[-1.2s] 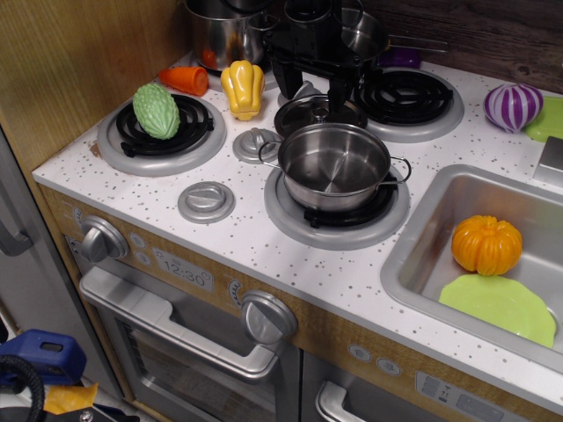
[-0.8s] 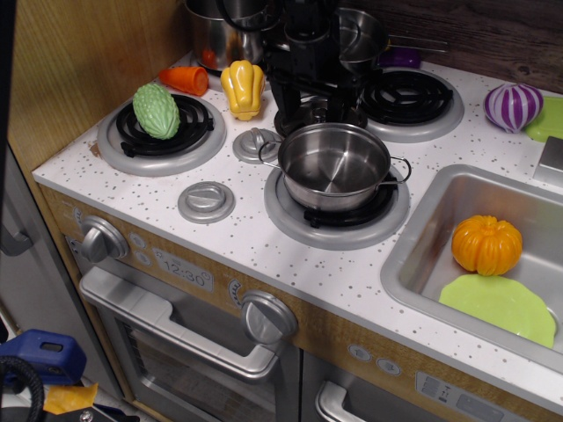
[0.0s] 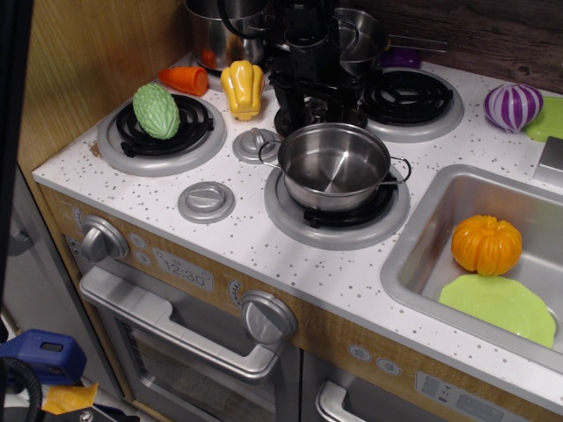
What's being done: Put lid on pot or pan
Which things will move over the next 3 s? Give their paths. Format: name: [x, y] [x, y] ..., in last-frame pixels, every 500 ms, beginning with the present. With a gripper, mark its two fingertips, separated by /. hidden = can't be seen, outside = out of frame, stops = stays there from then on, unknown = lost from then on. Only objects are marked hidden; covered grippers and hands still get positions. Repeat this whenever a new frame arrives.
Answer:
round metal lid: [320, 120] [317, 106] [315, 92] [312, 78] [319, 92] [329, 114] [339, 136]
black robot gripper: [298, 126]/[333, 133] [299, 108]/[330, 115] [299, 91]/[327, 98] [300, 74]/[324, 80] [308, 87]/[333, 94] [317, 109]/[344, 115] [327, 130]/[355, 137]

